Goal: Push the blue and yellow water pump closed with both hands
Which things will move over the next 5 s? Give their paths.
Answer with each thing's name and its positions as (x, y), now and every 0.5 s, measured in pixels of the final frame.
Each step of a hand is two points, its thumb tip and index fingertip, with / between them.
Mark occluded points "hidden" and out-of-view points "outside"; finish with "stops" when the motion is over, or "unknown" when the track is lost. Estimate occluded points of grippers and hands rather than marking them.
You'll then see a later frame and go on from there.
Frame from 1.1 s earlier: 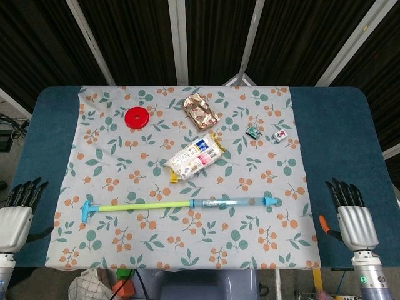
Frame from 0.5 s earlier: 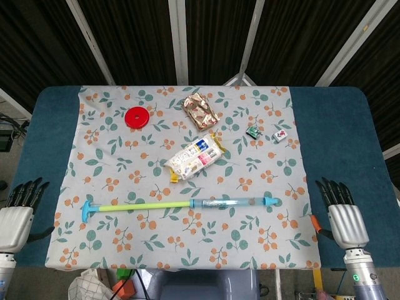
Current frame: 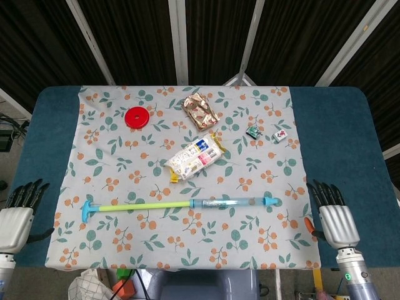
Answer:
blue and yellow water pump: (180, 204) (180, 204) (180, 204) (180, 204) (180, 205) (179, 205) (183, 207) (191, 210) (197, 209) stops
left robot hand: (54, 229)/(49, 184) (64, 213)/(66, 195) (81, 209)/(83, 196) (94, 213)/(97, 203) (96, 213)/(98, 204) (95, 212)/(97, 204) (98, 211)/(100, 204) (102, 209)/(105, 202) (109, 208)/(112, 201) stops
right robot hand: (306, 217)/(307, 182) (305, 218)/(305, 184) (306, 218)/(306, 184) (306, 218)/(307, 184) (306, 218)/(307, 184) (306, 219)/(307, 184) (303, 217)/(304, 183) (281, 219)/(277, 187) (272, 226)/(267, 198) (276, 221)/(273, 193) (283, 222)/(281, 196)

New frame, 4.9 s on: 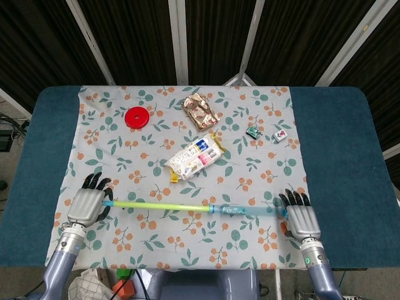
blue and yellow water pump: (197, 208) (196, 208) (196, 209) (195, 209) (194, 209) (192, 208) (189, 206) (194, 206) (198, 207) (201, 209) (199, 211)
left robot hand: (109, 206)/(111, 200) (108, 206)/(111, 199) (108, 206)/(110, 200) (108, 206)/(110, 200) (108, 206)/(110, 200) (110, 206)/(112, 200) (112, 205)/(114, 198) (127, 204)/(129, 198) (140, 206)/(142, 200) (147, 209)/(149, 202) (148, 213)/(150, 202)
right robot hand: (282, 223)/(279, 195) (288, 219)/(286, 200) (287, 220)/(285, 205) (287, 221)/(285, 209) (285, 221)/(284, 210) (278, 218)/(277, 208) (269, 215)/(268, 204) (262, 214)/(261, 203) (259, 216)/(257, 205) (256, 218)/(254, 207) (253, 219)/(252, 207)

